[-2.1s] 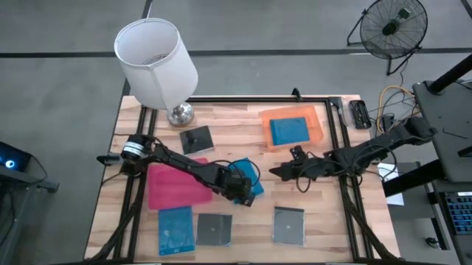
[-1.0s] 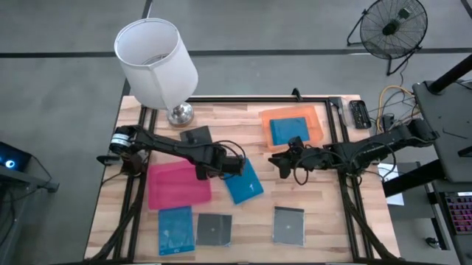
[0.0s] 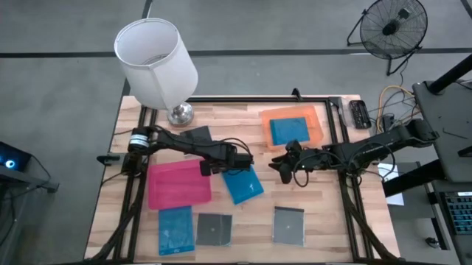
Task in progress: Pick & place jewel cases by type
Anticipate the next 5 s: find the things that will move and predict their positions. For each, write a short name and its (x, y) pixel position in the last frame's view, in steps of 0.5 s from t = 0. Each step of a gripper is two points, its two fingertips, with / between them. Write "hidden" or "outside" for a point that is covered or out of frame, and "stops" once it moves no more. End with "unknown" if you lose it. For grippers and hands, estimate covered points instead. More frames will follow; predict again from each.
blue Blu-ray case: (242, 180) (242, 180) (246, 183) (251, 182) (256, 182) stops
robot's left gripper: (222, 168)/(229, 166) (223, 172)/(229, 170) (231, 174)/(238, 172) (242, 173)/(249, 172) (249, 173)/(256, 172) (247, 180)/(254, 181) (243, 178)/(255, 181) (233, 170)/(245, 173) (229, 173)/(238, 171) (239, 169)/(248, 166) (239, 177)/(249, 174)
robot's right gripper: (269, 165)/(272, 161) (272, 172)/(274, 167) (272, 172)/(274, 167) (272, 169)/(274, 164) (280, 169)/(285, 165) (283, 172)/(289, 168) (282, 170)/(289, 167) (280, 168)/(288, 164) (277, 165)/(285, 163) (276, 169)/(282, 168) (278, 174)/(284, 173)

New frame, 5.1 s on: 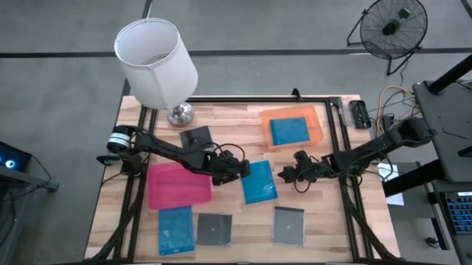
robot's left gripper: (240, 178)/(249, 175) (237, 183)/(247, 180) (237, 183)/(247, 180) (236, 182)/(246, 179) (238, 182)/(247, 178) (244, 185)/(252, 182) (255, 185)/(264, 182) (255, 184)/(263, 181) (256, 183)/(260, 181) (257, 182)/(259, 181) (260, 177)/(260, 177)
robot's right gripper: (278, 175)/(284, 174) (270, 186)/(276, 184) (275, 185)/(279, 183) (279, 184)/(279, 184) (279, 184)/(279, 184) (278, 183)/(278, 183) (274, 187)/(274, 187) (274, 187)/(274, 187) (274, 187)/(274, 187) (274, 187)/(274, 187) (274, 182)/(274, 182)

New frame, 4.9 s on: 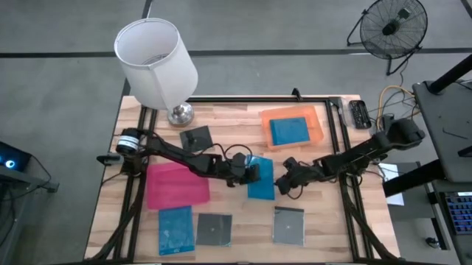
blue Blu-ray case: (260, 177) (258, 178) (257, 179) (259, 179) (261, 179) (263, 176) (265, 172) (277, 149) (298, 123) (299, 120) (294, 123)
robot's left gripper: (260, 179)/(260, 178) (259, 174)/(260, 174) (254, 181)/(254, 182) (257, 184)/(257, 185) (260, 181)/(260, 181) (260, 181)/(260, 181) (260, 171)/(262, 174) (248, 142)/(251, 148) (241, 140)/(244, 146) (240, 144)/(243, 150) (240, 145)/(243, 151)
robot's right gripper: (274, 184)/(274, 184) (277, 172)/(278, 170) (283, 166)/(282, 161) (277, 164)/(277, 157) (276, 169)/(276, 164) (276, 167)/(276, 166) (279, 166)/(279, 165) (292, 145)/(292, 145) (314, 122)/(315, 123) (309, 119)/(309, 120) (300, 127)/(301, 127)

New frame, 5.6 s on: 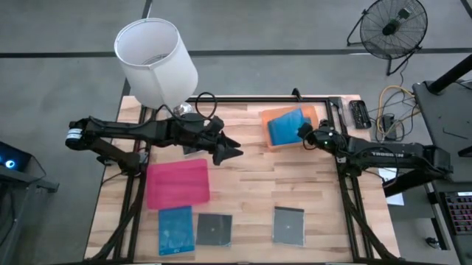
robot's left gripper: (240, 146)/(243, 152) (240, 147)/(243, 153) (240, 147)/(243, 153) (240, 147)/(243, 153) (244, 142)/(245, 149) (244, 148)/(245, 159) (233, 171)/(235, 182) (216, 190)/(219, 200) (209, 200)/(214, 207) (212, 217)/(219, 222) (210, 227)/(217, 232)
robot's right gripper: (299, 129)/(300, 130) (295, 123)/(301, 125) (298, 116)/(307, 117) (296, 110)/(303, 109) (291, 122)/(295, 119) (292, 133)/(291, 126) (281, 147)/(279, 139) (253, 174)/(252, 163) (235, 204)/(234, 192) (237, 226)/(239, 214) (243, 228)/(247, 218)

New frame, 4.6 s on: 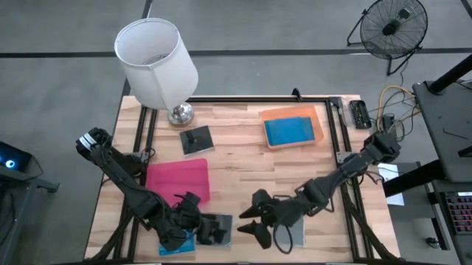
black CD jewel case: (214, 230) (214, 230) (214, 230) (214, 230) (219, 226) (226, 219) (232, 210) (235, 206) stops
robot's left gripper: (211, 220)/(218, 225) (210, 229)/(217, 234) (208, 236)/(217, 242) (210, 236)/(218, 242) (213, 235)/(222, 239) (223, 223)/(232, 226) (229, 212)/(239, 215) (236, 199)/(245, 201) (236, 208)/(245, 210) (220, 218)/(230, 220) (219, 209)/(228, 214)
robot's right gripper: (238, 229)/(240, 218) (244, 229)/(247, 219) (243, 225)/(247, 216) (242, 225)/(246, 216) (242, 226)/(245, 217) (243, 224)/(247, 215) (264, 204)/(271, 197) (267, 200)/(274, 197) (265, 202)/(272, 198) (262, 210)/(269, 208) (250, 211)/(257, 209)

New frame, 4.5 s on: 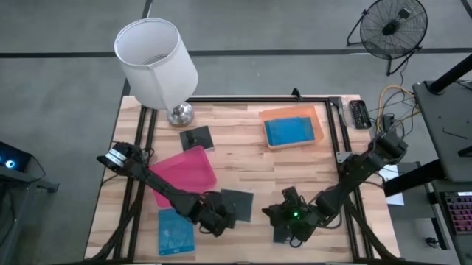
robot's left gripper: (220, 218)/(230, 220) (219, 209)/(228, 214) (213, 206)/(215, 207) (210, 215)/(210, 215) (213, 210)/(213, 210) (216, 206)/(216, 206) (217, 207)/(217, 207) (218, 209)/(218, 209) (219, 211)/(219, 211) stops
robot's right gripper: (262, 210)/(269, 208) (250, 211)/(257, 209) (250, 211)/(258, 209) (252, 213)/(259, 210) (254, 213)/(261, 209) (254, 210)/(262, 208) (250, 209)/(258, 211) stops

